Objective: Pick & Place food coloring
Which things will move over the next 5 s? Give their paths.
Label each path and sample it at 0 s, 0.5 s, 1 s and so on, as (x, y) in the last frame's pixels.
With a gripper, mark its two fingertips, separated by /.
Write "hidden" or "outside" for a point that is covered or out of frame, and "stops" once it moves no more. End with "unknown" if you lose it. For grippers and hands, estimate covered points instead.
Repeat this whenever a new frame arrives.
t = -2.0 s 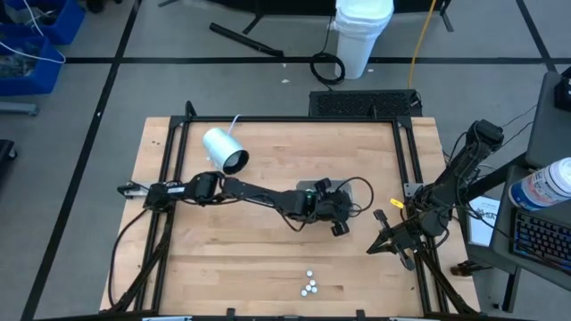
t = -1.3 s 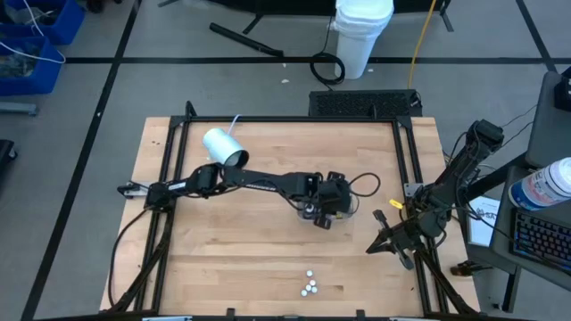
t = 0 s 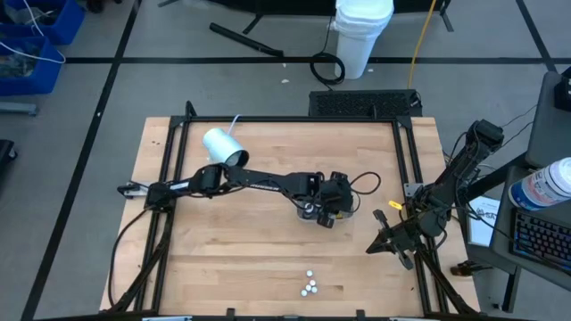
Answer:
robot's left gripper: (345, 201)/(343, 205) (345, 205)/(343, 210) (345, 207)/(343, 212) (350, 207)/(348, 214) (339, 204)/(335, 215) (288, 274)/(287, 275) (267, 244)/(267, 244) (272, 233)/(271, 235) stops
robot's right gripper: (367, 253)/(367, 253) (367, 253)/(367, 253) (367, 253)/(367, 253) (367, 253)/(367, 253) (367, 253)/(367, 253) (370, 259)/(370, 259) (366, 265)/(366, 265) (369, 270)/(369, 270) (336, 257)/(336, 257) (306, 281)/(306, 281) (299, 276)/(298, 275)

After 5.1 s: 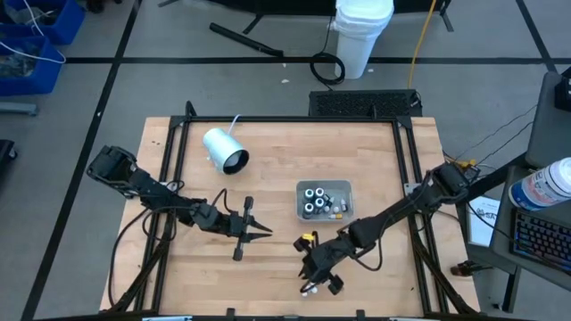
white-capped food coloring bottle: hidden hidden (310, 274) hidden hidden hidden hidden hidden hidden hidden (327, 223)
robot's right gripper: (300, 278)/(299, 276) (309, 279)/(302, 271) (309, 278)/(302, 271) (310, 278)/(303, 271) (309, 278)/(302, 271) (310, 280)/(303, 273) (310, 280)/(304, 272) (310, 280)/(304, 272) (309, 279)/(305, 273) (308, 277)/(306, 274) (322, 245)/(320, 242)

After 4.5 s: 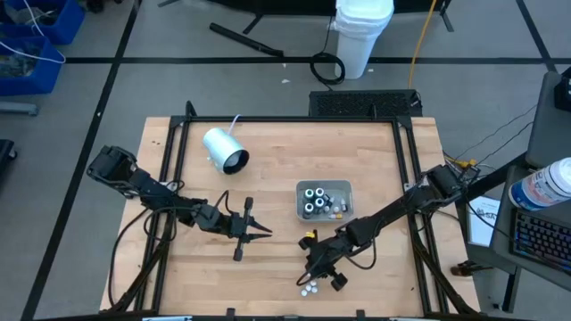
white-capped food coloring bottle: hidden (327, 223) (335, 199) hidden hidden hidden hidden hidden hidden hidden hidden
robot's right gripper: (308, 277)/(306, 274) (322, 245)/(320, 242) (334, 194)/(335, 190) (329, 192)/(330, 189) (331, 190)/(332, 187) (329, 192)/(330, 189) (328, 191)/(329, 188) (328, 195)/(329, 192) (327, 195)/(329, 192) (327, 194)/(329, 189) (330, 202)/(331, 196)

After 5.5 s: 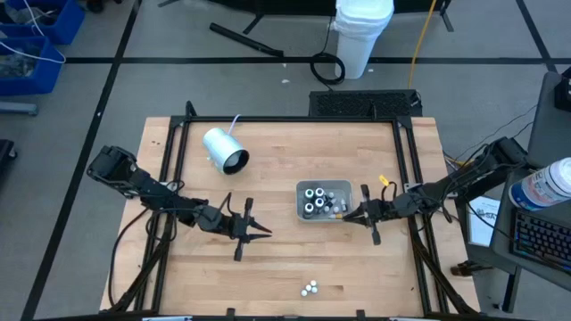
robot's left gripper: (273, 233)/(272, 236) (273, 228)/(273, 232) (275, 216)/(275, 219) (297, 264)/(297, 268) (309, 297)/(310, 301) (305, 298)/(305, 307) (305, 283)/(308, 301) stops
robot's right gripper: (342, 219)/(342, 218) (346, 217)/(345, 217) (345, 216)/(345, 216) (346, 216)/(346, 216) (349, 213)/(349, 213) stops

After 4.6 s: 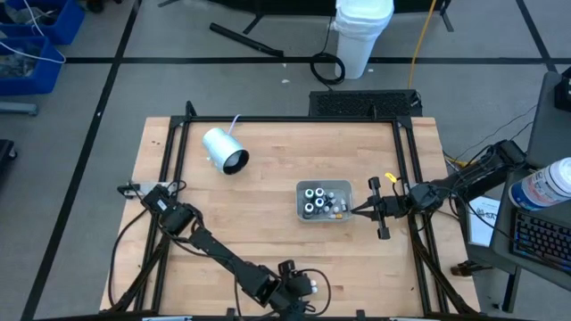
white-capped food coloring bottle: hidden hidden hidden hidden hidden hidden (300, 228) (317, 170) hidden hidden hidden
robot's left gripper: (306, 285)/(309, 303) (306, 284)/(308, 301) (305, 288)/(307, 300) (306, 290)/(307, 298) (303, 298)/(303, 303) (303, 266)/(302, 272) (303, 229)/(303, 235) (329, 191)/(328, 197) (335, 173)/(334, 177) (346, 181)/(346, 186) (345, 188)/(345, 192)
robot's right gripper: (351, 211)/(351, 210) (351, 211)/(350, 210) (350, 211)/(350, 211) (350, 211)/(350, 211) (350, 211)/(350, 211) (350, 211)/(350, 211) (350, 212)/(350, 211) (351, 210)/(351, 210) (353, 207)/(353, 207) (364, 177)/(364, 176) (365, 176)/(365, 176)

